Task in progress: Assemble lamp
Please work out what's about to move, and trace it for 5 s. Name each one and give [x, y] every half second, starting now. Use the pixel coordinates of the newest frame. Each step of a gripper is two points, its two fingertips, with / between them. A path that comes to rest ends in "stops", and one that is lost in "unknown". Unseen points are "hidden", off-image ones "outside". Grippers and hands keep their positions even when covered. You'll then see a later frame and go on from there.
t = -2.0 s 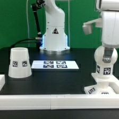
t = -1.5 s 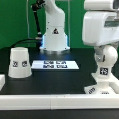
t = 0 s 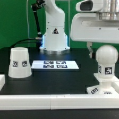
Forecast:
gripper: [96, 58]/[118, 60] [97, 57]/[117, 60] [101, 57]/[114, 61] [100, 56]/[118, 61] [96, 58]/outside [96, 60]/outside [96, 61]/[116, 57] [105, 61]/[112, 57] [111, 63]/[107, 57] [112, 62]/[106, 58] [108, 62]/[107, 58]

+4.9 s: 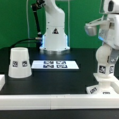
white lamp bulb: [107, 60] [106, 60] [105, 60] [104, 60] [101, 60] [100, 58] [98, 57] stops
white lamp base: [104, 87] [102, 87] [100, 87] [98, 87] [98, 87] [97, 85] [96, 83] stops
gripper: [110, 62]/[106, 58] [103, 61]/[111, 58] [98, 60]/[115, 58] [95, 59]/[114, 59] [92, 59]/[116, 59] [88, 50]/[110, 50] [87, 50]/[108, 50] [70, 48]/[90, 48] [65, 48]/[85, 49] [43, 49]/[63, 49] [29, 49]/[49, 49]

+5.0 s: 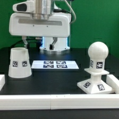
white lamp shade: [20, 63] [20, 63] [20, 63] [20, 63] [22, 63] [21, 61] [27, 58] [39, 51] [47, 44] [64, 32] [81, 24]
gripper: [29, 49]/[49, 49] [22, 47]/[42, 47] [20, 49]/[39, 50] [20, 53]/[38, 53] [25, 54]/[33, 54] [29, 54]/[30, 54] [39, 52]/[41, 52] [49, 39]/[51, 39] [51, 38]/[52, 38] [71, 22]/[72, 21] [94, 11]/[96, 11]

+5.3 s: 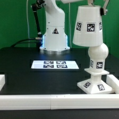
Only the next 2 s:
white lamp bulb: [98, 57] [95, 56] [94, 56] [94, 56] hidden
white lamp base: [96, 83] [93, 82] [92, 82] stops
white lamp shade: [89, 27] [92, 31] [96, 39] [94, 49] [93, 57]
gripper: [99, 16]/[101, 15] [104, 22]/[106, 22] [105, 31]/[107, 31] [104, 39]/[105, 39] [98, 41]/[107, 40]

